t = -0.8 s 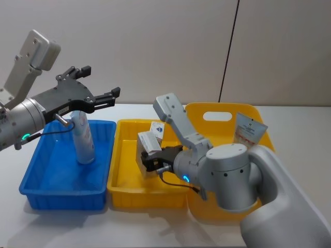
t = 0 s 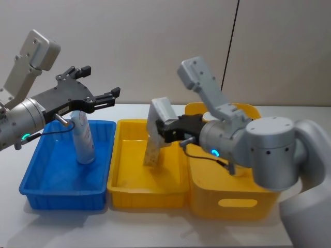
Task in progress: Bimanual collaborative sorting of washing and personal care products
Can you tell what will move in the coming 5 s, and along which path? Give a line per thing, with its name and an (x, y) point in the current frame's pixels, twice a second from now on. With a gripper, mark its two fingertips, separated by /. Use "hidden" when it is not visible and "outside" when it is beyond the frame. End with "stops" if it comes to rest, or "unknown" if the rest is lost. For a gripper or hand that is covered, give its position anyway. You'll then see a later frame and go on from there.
white rectangular product box: (161, 122) (188, 106) (224, 100) (235, 117) (233, 128) (230, 139) (230, 152) (236, 175) stops
robot's right gripper: (160, 122)/(170, 118) (190, 105)/(201, 101) (223, 100)/(234, 96) (234, 116)/(244, 112) (232, 133)/(242, 129) (227, 144)/(237, 140) (223, 148)/(235, 142) (216, 152)/(241, 140) (214, 153)/(242, 140) (213, 150)/(240, 138) (211, 145)/(239, 132)

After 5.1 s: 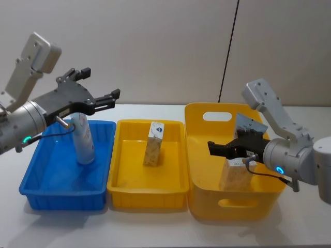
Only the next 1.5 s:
robot's left gripper: (89, 71)/(117, 92) (87, 89)/(117, 109) (83, 106)/(115, 124) (80, 112)/(114, 129)
robot's right gripper: (210, 144)/(239, 132) (208, 142)/(237, 129) (207, 139)/(237, 127) (209, 137)/(241, 125)

